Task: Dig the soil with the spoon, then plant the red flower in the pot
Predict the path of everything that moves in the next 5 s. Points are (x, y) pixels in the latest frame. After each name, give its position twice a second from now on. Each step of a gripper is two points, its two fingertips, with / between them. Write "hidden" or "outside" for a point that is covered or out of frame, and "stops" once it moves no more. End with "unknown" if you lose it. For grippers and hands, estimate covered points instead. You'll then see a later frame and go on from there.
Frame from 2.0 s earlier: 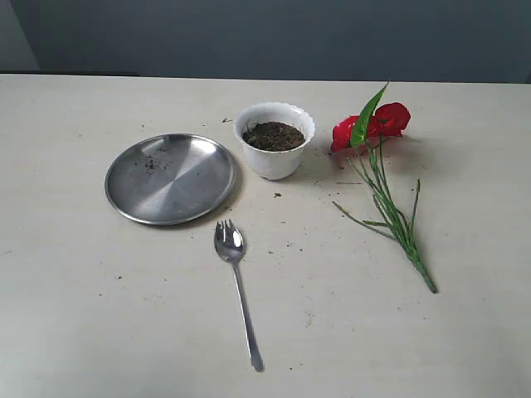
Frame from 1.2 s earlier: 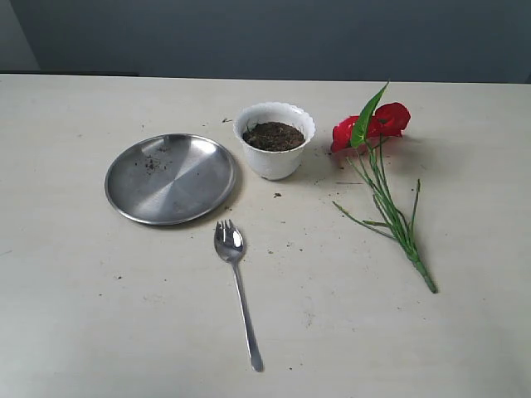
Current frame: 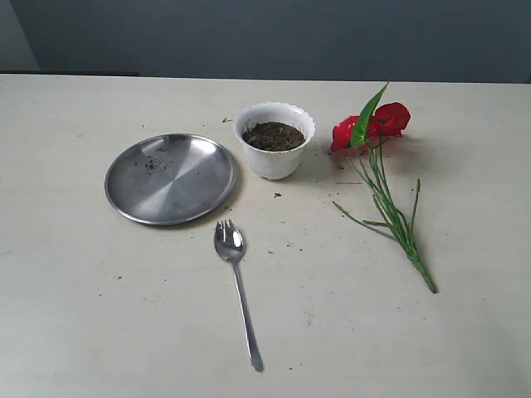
black robot gripper: outside outside outside outside outside outside (89, 119)/(136, 100) (86, 117)/(132, 104) (79, 113)/(124, 101) (87, 129)/(124, 119) (151, 166)/(191, 157)

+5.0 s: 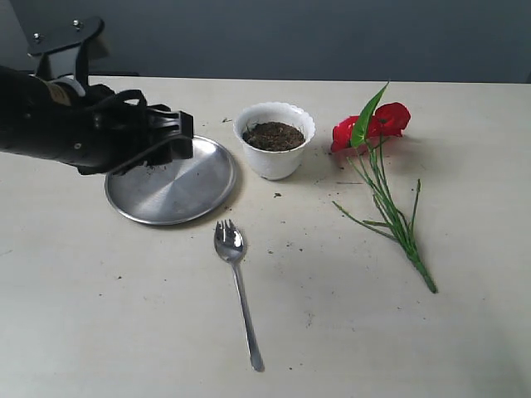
black robot gripper: (149, 165)/(189, 155) (176, 186)/(218, 177) (204, 208)/(246, 199) (211, 214)/(255, 205) (210, 219)/(255, 210) (209, 248)/(253, 236) (209, 262)/(254, 248) (208, 271)/(255, 256) (214, 273)/(259, 255) (222, 272)/(266, 251) (221, 262)/(266, 250)

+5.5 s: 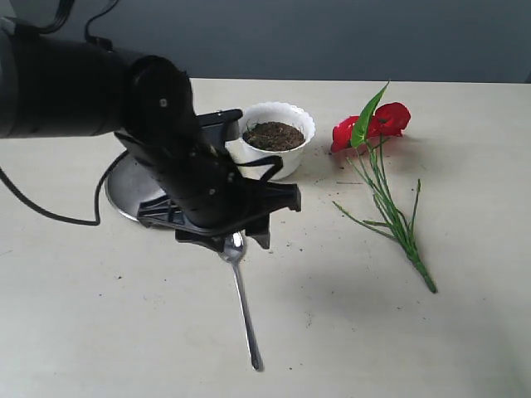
black robot gripper: (221, 251)/(266, 248) (217, 266)/(263, 266) (217, 280)/(262, 277) (228, 269)/(270, 259) (219, 280)/(260, 271) (219, 277)/(259, 268) (218, 274)/(258, 265) (218, 281)/(256, 274) (226, 293)/(263, 288) stops

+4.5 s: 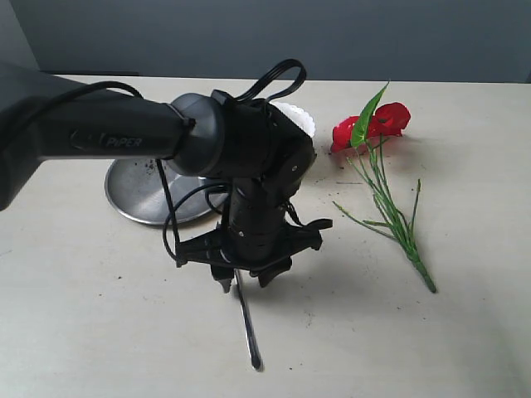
metal spork spoon: (239, 287) (239, 287) (239, 287) (239, 287) (239, 287) (239, 287) (239, 287) (239, 287) (240, 288) (237, 276) (230, 237)
black robot gripper: (227, 292)/(263, 287) (223, 292)/(260, 287) (220, 289)/(256, 284) (223, 298)/(256, 292) (221, 296)/(251, 290) (219, 293)/(247, 288) (223, 294)/(248, 288) (230, 295)/(251, 289) (235, 295)/(246, 292) (234, 282)/(241, 280) (226, 243)/(234, 242)

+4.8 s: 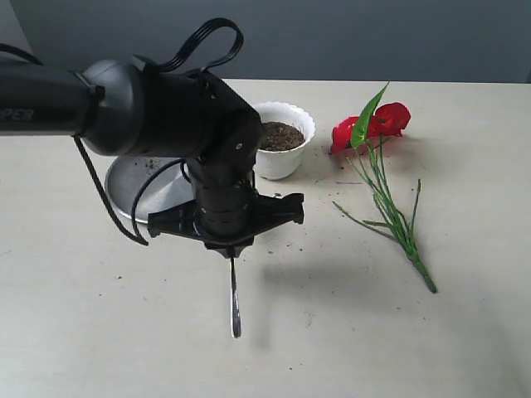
metal spork spoon: (231, 253) (227, 212) (238, 151) (240, 94) (252, 56) (272, 49) (267, 52) (227, 53) (210, 53) (212, 66) (213, 84)
black robot gripper: (228, 258)/(236, 257) (223, 220)/(231, 219) (233, 160)/(241, 160) (235, 102)/(243, 101) (248, 64)/(255, 63) (268, 57)/(275, 57) (263, 54)/(269, 57) (227, 51)/(230, 57) (211, 50)/(212, 56) (214, 63)/(212, 70) (216, 81)/(213, 87)

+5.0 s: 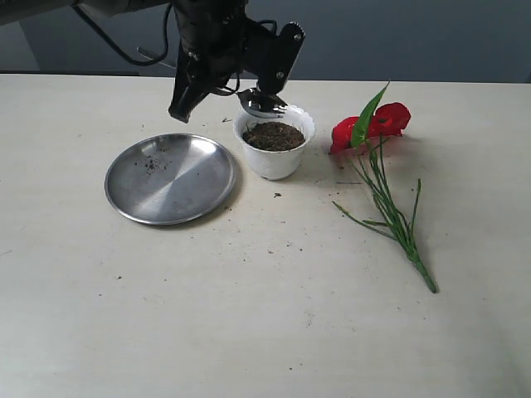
metal spork spoon: (213, 84) (221, 69) (228, 55) (254, 31) (275, 18) (275, 47) (268, 63) (261, 70) (262, 73) (269, 73) (266, 80)
black robot gripper: (216, 81)/(213, 87) (223, 67)/(220, 72) (231, 53)/(227, 58) (257, 29)/(251, 33) (278, 17)/(272, 19) (278, 46)/(271, 47) (272, 62)/(265, 63) (264, 69)/(257, 70) (265, 72)/(258, 72) (272, 71)/(265, 72) (270, 79)/(263, 79)

